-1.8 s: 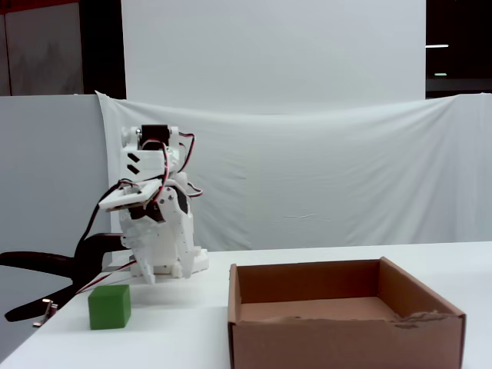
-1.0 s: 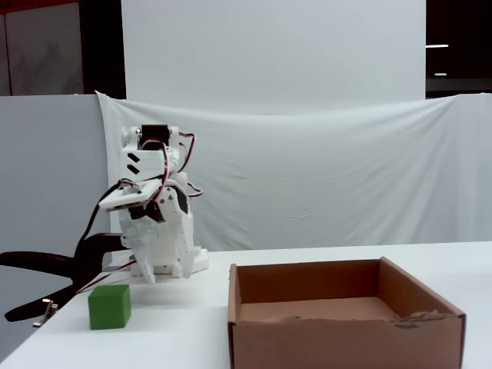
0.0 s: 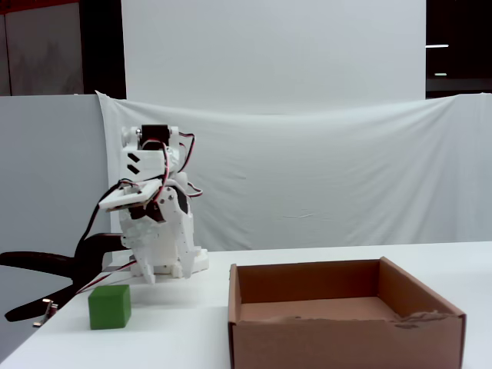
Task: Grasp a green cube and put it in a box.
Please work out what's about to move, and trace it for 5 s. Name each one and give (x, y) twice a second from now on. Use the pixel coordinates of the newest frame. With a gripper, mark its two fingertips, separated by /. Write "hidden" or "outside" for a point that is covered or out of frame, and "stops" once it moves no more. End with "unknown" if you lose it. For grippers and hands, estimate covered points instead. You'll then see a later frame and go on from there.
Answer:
green cube: (110, 307) (110, 307) (110, 307) (110, 307) (110, 307) (110, 307) (110, 307) (110, 307) (110, 307) (110, 305) (112, 294)
white robot gripper: (151, 282)/(188, 277) (155, 281)/(194, 275) (148, 266)/(195, 258) (128, 251)/(188, 245) (98, 257)/(162, 251) (77, 272)/(145, 266) (76, 291)/(143, 285) (81, 299)/(143, 294) (85, 305)/(140, 301) (90, 303)/(138, 302) (92, 293)/(138, 291)

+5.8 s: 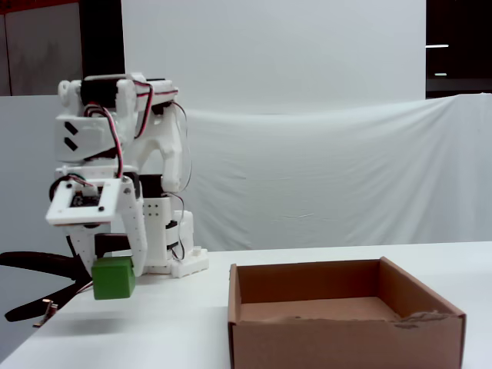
green cube: (114, 278) (138, 251) (197, 229) (258, 243) (318, 256) (309, 302) (309, 309) stops
white robot gripper: (95, 278)/(138, 275) (118, 252)/(165, 247) (175, 229)/(221, 224) (234, 244)/(279, 234) (294, 258)/(338, 244) (285, 307)/(329, 293) (284, 320)/(334, 310) (283, 284)/(349, 267) (251, 229)/(311, 214) (197, 213)/(246, 202) (158, 244)/(197, 238)

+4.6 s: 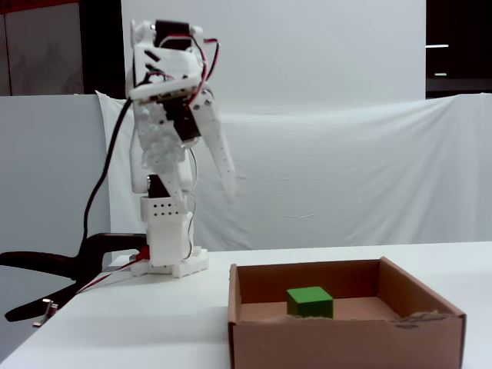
white robot gripper: (185, 212)/(231, 201) (153, 252)/(190, 246) (133, 285)/(163, 283) (128, 291)/(157, 287) (128, 287)/(161, 284) (128, 284)/(165, 281) stops

